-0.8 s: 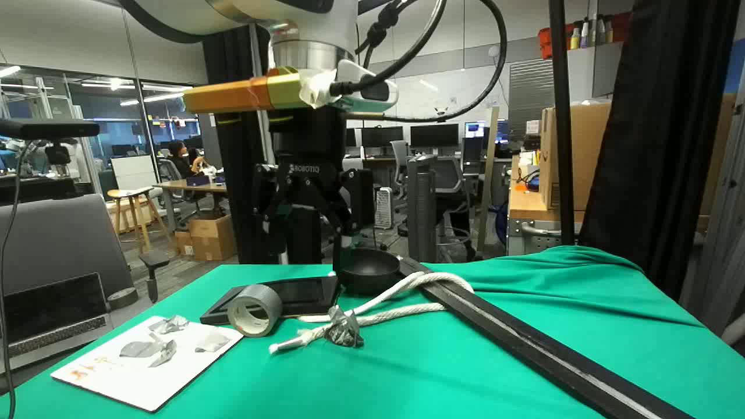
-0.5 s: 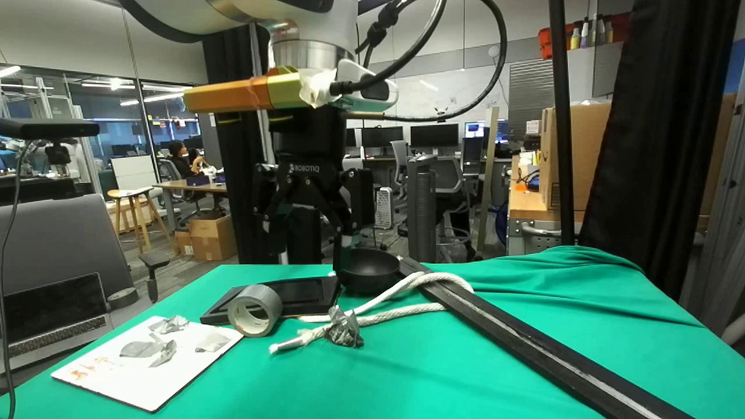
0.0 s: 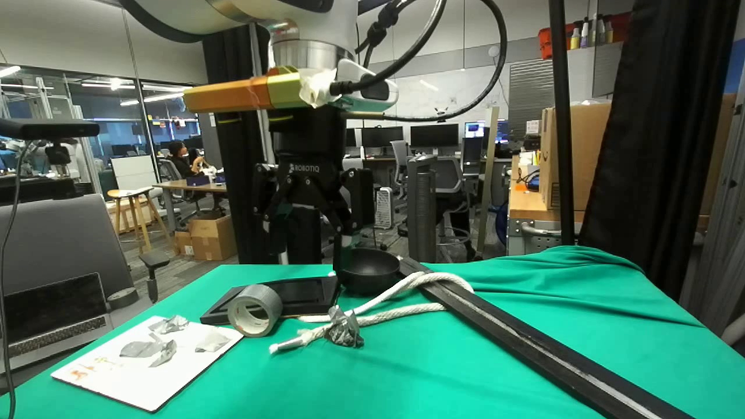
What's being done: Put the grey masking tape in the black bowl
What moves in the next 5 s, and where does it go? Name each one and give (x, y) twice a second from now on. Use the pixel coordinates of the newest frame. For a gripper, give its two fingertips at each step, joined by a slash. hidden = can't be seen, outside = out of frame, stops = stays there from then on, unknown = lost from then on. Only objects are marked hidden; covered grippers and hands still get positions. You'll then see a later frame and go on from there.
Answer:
gripper: (342, 267)/(282, 254) (339, 272)/(279, 258) (294, 285)/(245, 262) (229, 254)/(210, 236) (195, 236)/(197, 226) (188, 237)/(194, 230) (195, 237)/(197, 235) (222, 232)/(221, 228) (232, 242)/(231, 233) (232, 261)/(230, 250) (227, 281)/(226, 270)

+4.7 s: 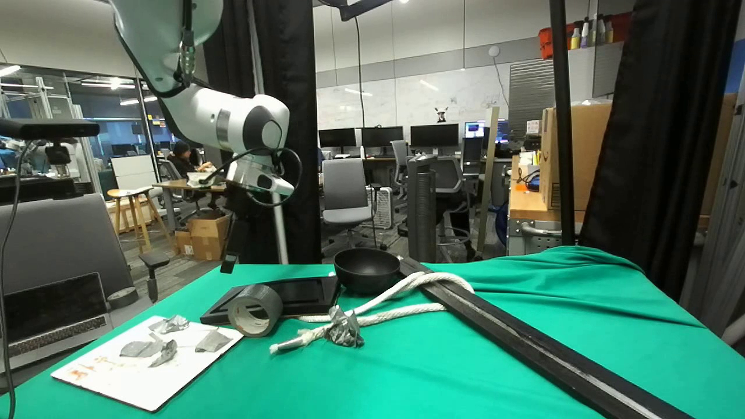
grey tape roll: (255, 311) (255, 311) (255, 311) (255, 311) (255, 311) (253, 312) (253, 312) (272, 294) (297, 265) (323, 234) (334, 221)
gripper: (228, 272)/(226, 260) (232, 283)/(231, 272) (246, 279)/(248, 267) (248, 285)/(260, 273) (232, 300)/(248, 288) (225, 307)/(238, 298) (228, 306)/(238, 298) (244, 288)/(255, 280) (271, 253)/(280, 246) (300, 229)/(306, 223) (313, 210)/(317, 204)

